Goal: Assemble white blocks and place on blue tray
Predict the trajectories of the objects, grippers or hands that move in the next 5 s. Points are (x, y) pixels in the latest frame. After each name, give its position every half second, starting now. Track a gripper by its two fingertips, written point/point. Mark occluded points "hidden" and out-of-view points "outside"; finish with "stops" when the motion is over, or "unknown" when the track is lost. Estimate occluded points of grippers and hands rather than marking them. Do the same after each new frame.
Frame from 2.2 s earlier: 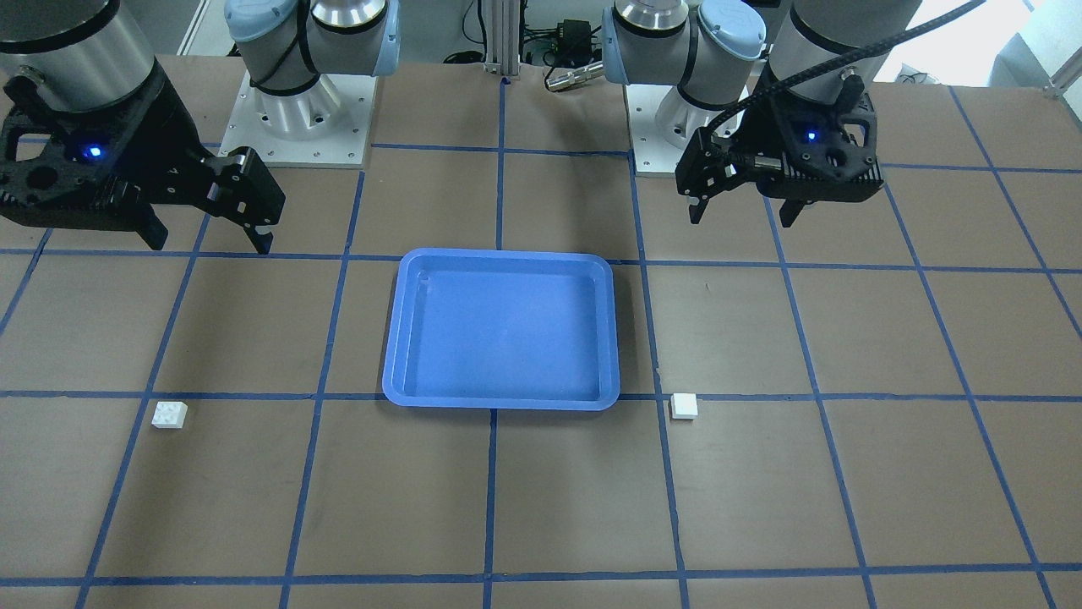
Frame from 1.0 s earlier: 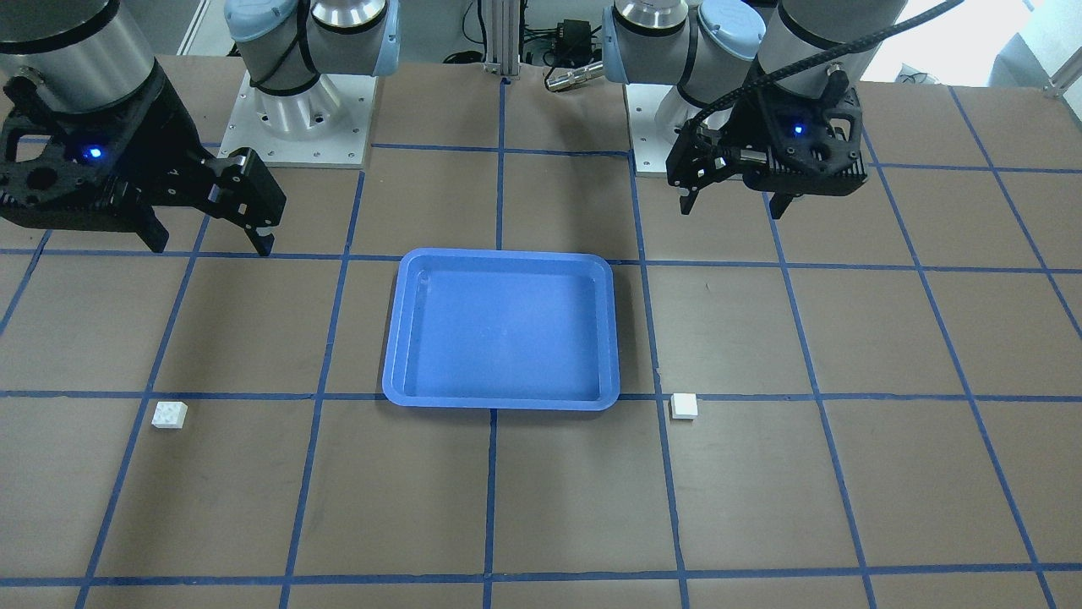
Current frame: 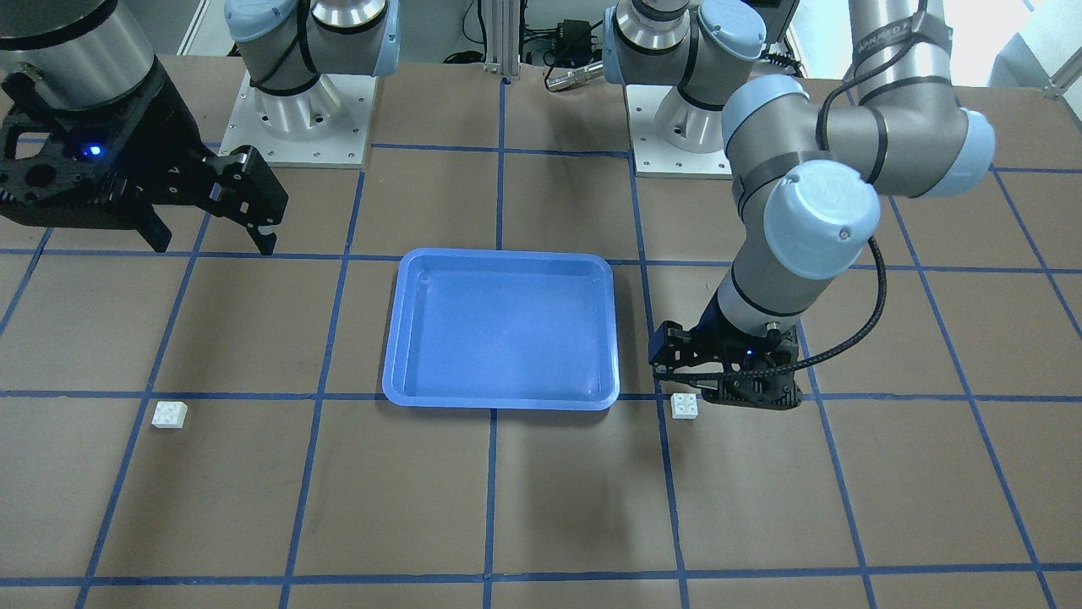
small white block: (169, 414) (169, 414) (169, 414) (169, 414) (169, 414) (169, 414) (169, 414) (169, 414) (169, 414) (169, 414) (210, 404)
robot's left gripper: (738, 377)/(668, 371) (725, 399)/(662, 394) (711, 403)/(656, 399) (691, 402)/(666, 400) (699, 410)/(675, 408) (620, 376)/(595, 376) (548, 348)/(524, 349) (521, 344)/(498, 346) (515, 341)/(493, 343) (517, 339)/(494, 340) (529, 336)/(485, 338)
robot's right gripper: (268, 247)/(172, 245) (263, 244)/(165, 251) (205, 219)/(107, 252) (89, 197)/(3, 255) (15, 194)/outside (63, 276)/(12, 341) (122, 338)/(80, 397) (155, 366)/(125, 424) (173, 380)/(150, 436) (181, 389)/(163, 434) (173, 398)/(165, 421)

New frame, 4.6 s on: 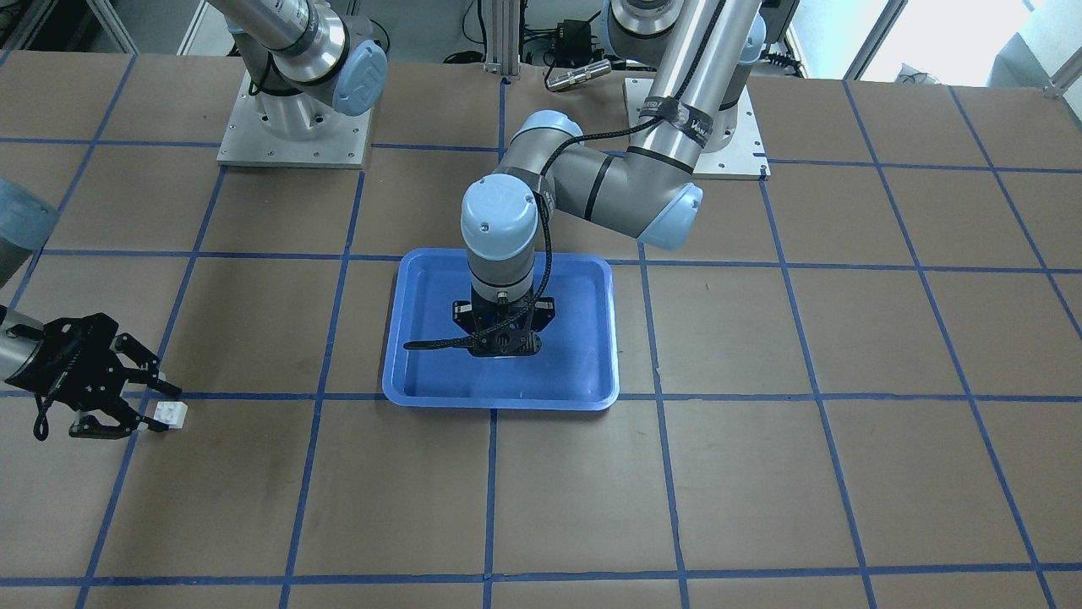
small white block: (169, 414) (224, 400) (280, 385) (335, 370) (381, 362) (426, 355) (467, 348) (475, 346) stops
robot's left gripper: (519, 338)/(493, 339) (534, 340)/(489, 342) (613, 356)/(549, 355) (650, 340)/(586, 337) (601, 336)/(569, 334) (569, 338)/(568, 338) (546, 334)/(546, 334) (540, 333)/(539, 333) (537, 333)/(537, 333) stops
robot's right gripper: (181, 392)/(166, 431) (169, 397)/(160, 420) (218, 382)/(210, 406) (336, 361)/(333, 385) (409, 348)/(409, 372) (446, 347)/(445, 370) (472, 337)/(472, 358) (480, 334)/(480, 355) stops

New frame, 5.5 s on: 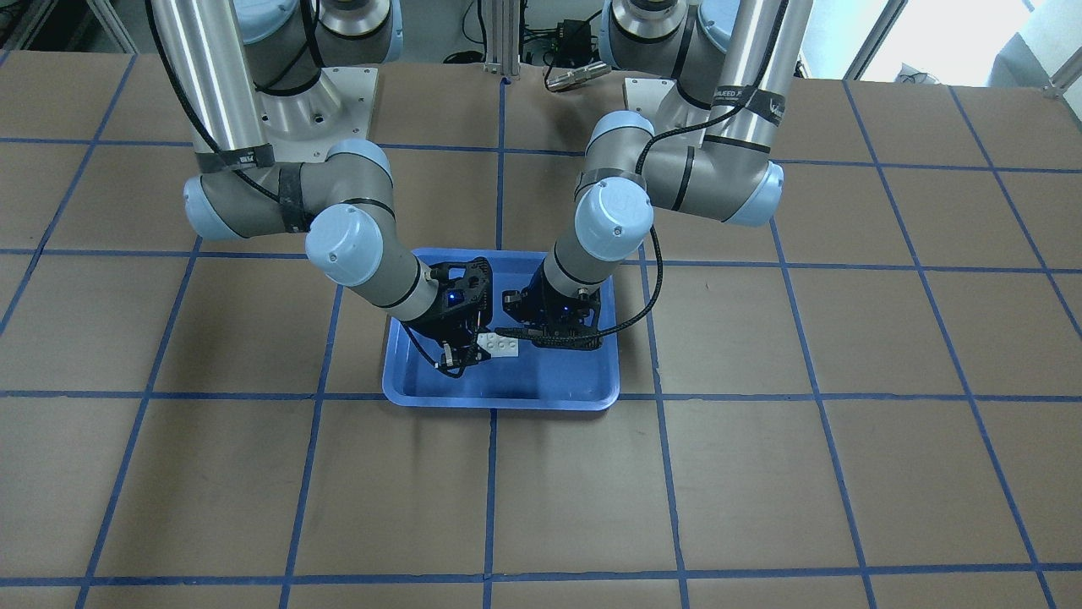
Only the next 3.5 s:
robot's left gripper: (528, 327)/(528, 327) (531, 329)/(531, 329) (534, 330)/(534, 330) (536, 330)/(536, 330) (562, 339)/(561, 339) (633, 321)/(633, 321) (713, 286)/(702, 286) (789, 256)/(717, 257)
robot's right gripper: (488, 333)/(488, 355) (486, 317)/(485, 366) (471, 302)/(461, 357) (405, 246)/(374, 301) (329, 202)/(271, 257) (299, 191)/(206, 230) (296, 210)/(198, 239) (293, 213)/(195, 227)

